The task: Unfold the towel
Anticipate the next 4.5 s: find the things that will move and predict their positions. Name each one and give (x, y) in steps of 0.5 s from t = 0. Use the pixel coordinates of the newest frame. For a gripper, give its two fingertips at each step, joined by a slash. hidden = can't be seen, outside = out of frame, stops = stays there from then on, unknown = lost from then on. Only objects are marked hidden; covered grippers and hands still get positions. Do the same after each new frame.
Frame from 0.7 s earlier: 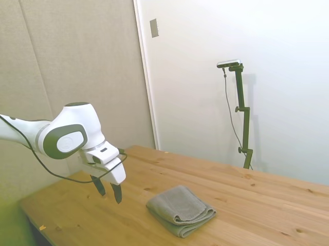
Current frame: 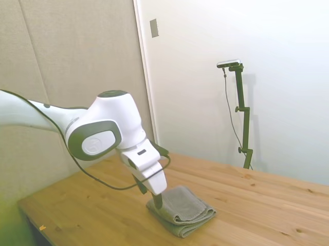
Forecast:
gray towel: (180, 210) (180, 210) (180, 210) (180, 210) (180, 210) (179, 208) (177, 203) (175, 199) (172, 199) (168, 201)
gripper: (163, 207)/(150, 192) (188, 226)/(174, 205) (187, 228)/(173, 208) (186, 226)/(173, 209) (181, 222)/(177, 216) (180, 219)/(180, 218) (181, 198)/(181, 198) (161, 162)/(161, 162) (143, 161)/(143, 161) (136, 166)/(135, 166)

